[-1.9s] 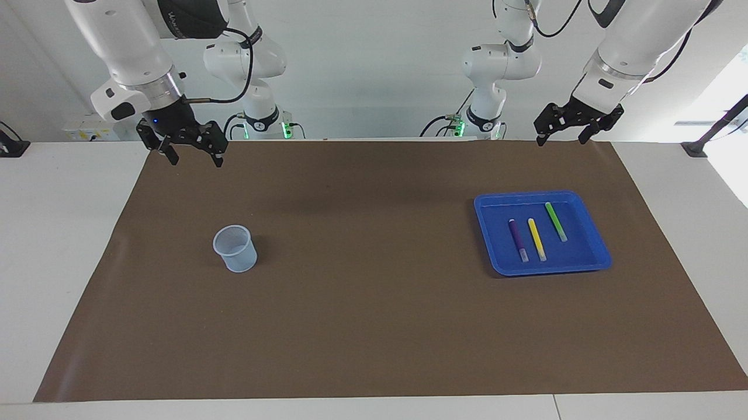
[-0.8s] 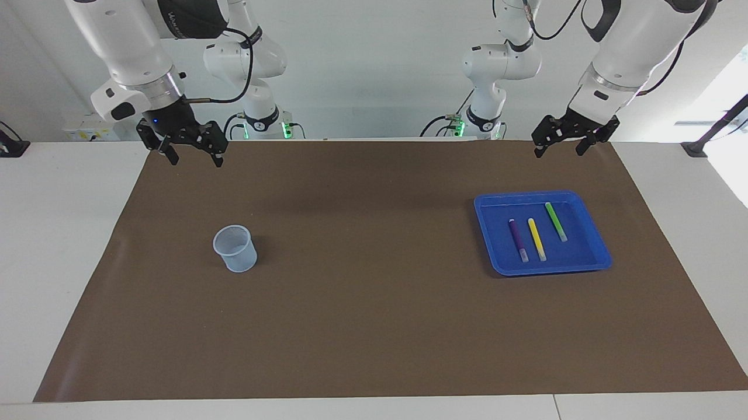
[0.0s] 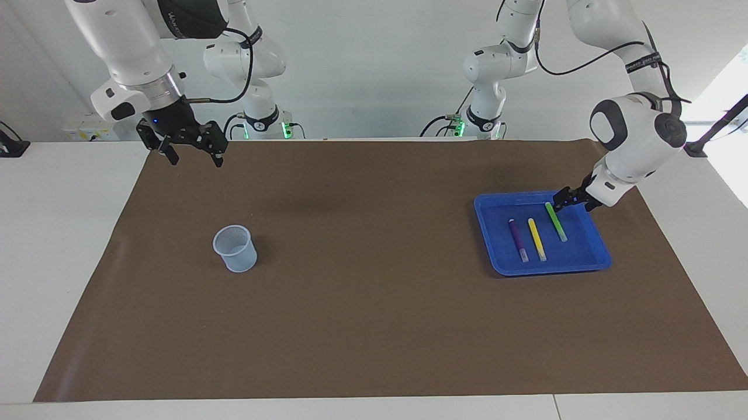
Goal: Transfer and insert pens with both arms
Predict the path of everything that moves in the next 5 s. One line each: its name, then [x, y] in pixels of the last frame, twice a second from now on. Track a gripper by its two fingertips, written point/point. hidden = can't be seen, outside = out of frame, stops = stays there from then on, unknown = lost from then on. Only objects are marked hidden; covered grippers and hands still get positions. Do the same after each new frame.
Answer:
green pen: [556, 222] [556, 222] [556, 222] [556, 222] [558, 222] [561, 209] [535, 196] [472, 175] [416, 164] [389, 160] [368, 156]
robot's left gripper: [556, 214]/[586, 213] [550, 227]/[578, 228] [549, 231]/[573, 232] [555, 234]/[568, 234] [560, 235]/[565, 235] [566, 226]/[572, 225] [531, 208]/[536, 206] [478, 188]/[480, 183] [424, 178]/[425, 172] [389, 171]/[389, 166] [376, 168]/[375, 162]
robot's right gripper: [177, 162]/[219, 164] [177, 162]/[219, 164] [177, 162]/[219, 164] [177, 162]/[219, 164] [178, 162]/[220, 164] [178, 162]/[220, 164] [184, 162]/[225, 163] [229, 163]/[267, 159] [298, 157]/[333, 145] [336, 154]/[370, 139] [351, 155]/[386, 141]

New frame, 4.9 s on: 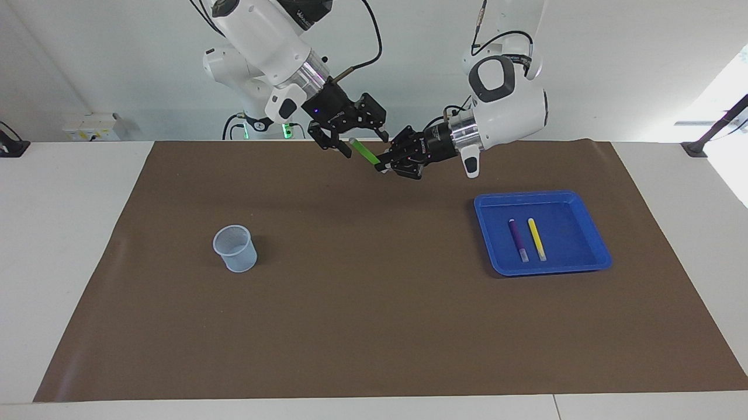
green pen: [368, 156] [368, 156] [368, 156] [368, 156] [364, 161] [353, 168] [315, 186] [255, 209] [220, 225] [217, 234] [216, 241]
robot's left gripper: [377, 168]/[376, 163] [376, 168]/[376, 163] [377, 169]/[376, 163] [377, 170]/[377, 164] [378, 170]/[377, 164] [388, 179]/[382, 150] [424, 199]/[415, 170] [459, 209]/[457, 184] [513, 213]/[526, 197] [534, 223]/[563, 220] [534, 242]/[562, 243]
robot's right gripper: [352, 155]/[386, 141] [345, 153]/[379, 140] [342, 151]/[377, 139] [356, 152]/[369, 147] [359, 151]/[366, 149] [344, 161]/[351, 159] [277, 189]/[284, 188] [220, 205]/[227, 204] [210, 219]/[217, 217] [206, 227]/[213, 225] [205, 232]/[212, 231]

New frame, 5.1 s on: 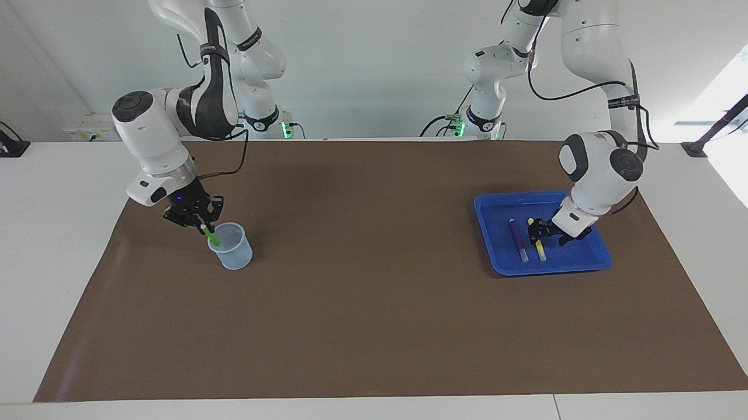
yellow pen: [538, 239] [539, 239] [543, 239] [546, 235] [550, 227] [526, 211] [492, 202] [442, 187] [410, 180] [399, 177] [397, 176]
robot's left gripper: [533, 243]/[560, 244] [536, 246]/[553, 247] [542, 246]/[548, 247] [544, 244]/[550, 244] [549, 233]/[554, 233] [532, 221]/[535, 219] [497, 212]/[498, 208] [447, 196]/[447, 190] [414, 190]/[414, 184] [401, 183]/[400, 177] [402, 184]/[401, 178]
robot's right gripper: [205, 233]/[212, 231] [206, 236]/[212, 235] [206, 240]/[213, 239] [202, 241]/[217, 238] [192, 241]/[224, 234] [185, 240]/[224, 234] [201, 218]/[242, 216] [285, 189]/[323, 183] [354, 179]/[391, 169] [374, 176]/[410, 165] [374, 177]/[403, 170]

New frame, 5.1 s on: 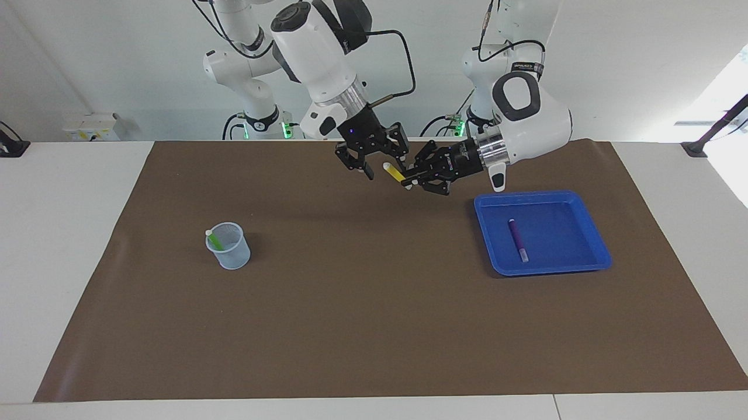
yellow pen: [397, 176] [397, 176] [365, 192] [292, 212] [230, 215] [221, 222] [222, 227] [223, 232] [225, 235] stops
robot's left gripper: [402, 184]/[401, 178] [402, 184]/[401, 179] [410, 193]/[403, 170] [443, 210]/[436, 181] [487, 215]/[491, 194] [502, 217]/[526, 210] [504, 230]/[533, 231] [502, 237]/[531, 239] [499, 238]/[523, 239] [502, 239]/[521, 240] [510, 241]/[515, 241]
robot's right gripper: [380, 178]/[400, 173] [387, 178]/[394, 176] [365, 193]/[372, 192] [284, 220]/[292, 219] [220, 214]/[228, 213] [215, 221]/[223, 220] [215, 225]/[222, 224] [216, 230]/[223, 229] [219, 230]/[226, 230] [216, 230]/[231, 229] [208, 228]/[237, 227]

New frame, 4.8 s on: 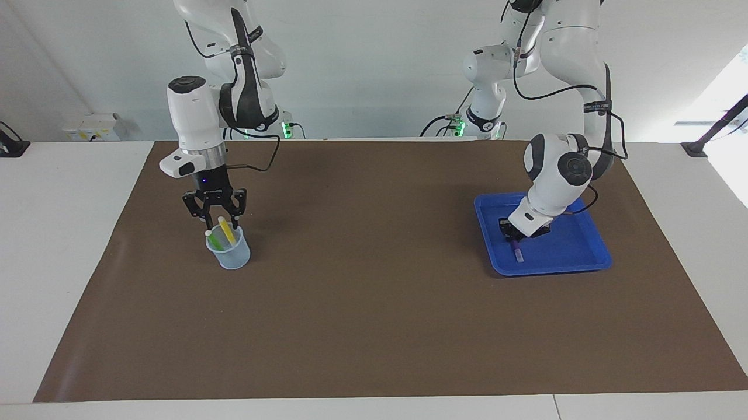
purple pen: [514, 240] [520, 238] [523, 233] [515, 224] [475, 206] [439, 193] [404, 186] [381, 178] stops
robot's left gripper: [508, 241]/[517, 241] [512, 241]/[518, 241] [519, 231]/[524, 231] [504, 223]/[508, 220] [474, 208]/[475, 204] [431, 195]/[431, 189] [388, 186]/[388, 181] [375, 181]/[374, 175] stops
robot's right gripper: [212, 229]/[235, 228] [201, 223]/[238, 221] [193, 204]/[233, 203] [185, 192]/[228, 192] [182, 178]/[225, 178] [203, 175]/[246, 173] [292, 162]/[331, 155] [332, 168]/[370, 161] [349, 169]/[386, 162] [363, 172]/[377, 170] [367, 175]/[374, 173]

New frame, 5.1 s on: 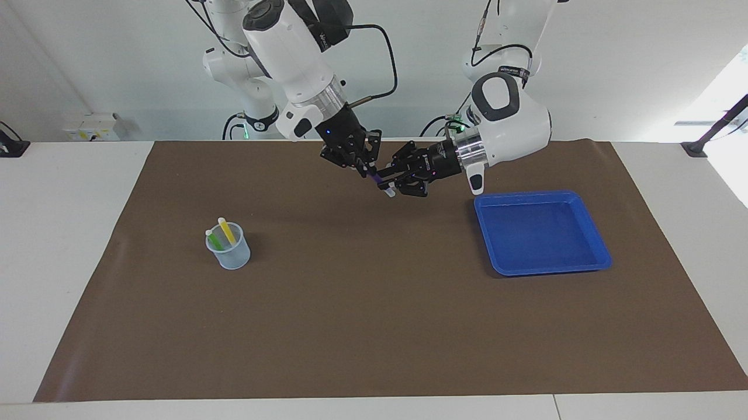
purple pen: [379, 180] [323, 206] [254, 223] [239, 222] [226, 234] [231, 238] [231, 240] stops
robot's left gripper: [381, 190]/[379, 174] [396, 200]/[389, 169] [426, 216]/[429, 191] [479, 206]/[499, 193] [519, 178]/[554, 173] [533, 158]/[572, 157] [539, 150]/[580, 150] [538, 153]/[578, 154] [539, 155]/[580, 156] stops
robot's right gripper: [364, 176]/[371, 175] [312, 200]/[319, 199] [242, 218]/[250, 217] [217, 220]/[224, 219] [217, 230]/[224, 228] [224, 236]/[232, 235] [222, 239]/[229, 237] [222, 240]/[229, 239] [209, 241]/[239, 235] [197, 228]/[235, 221] [183, 194]/[225, 191]

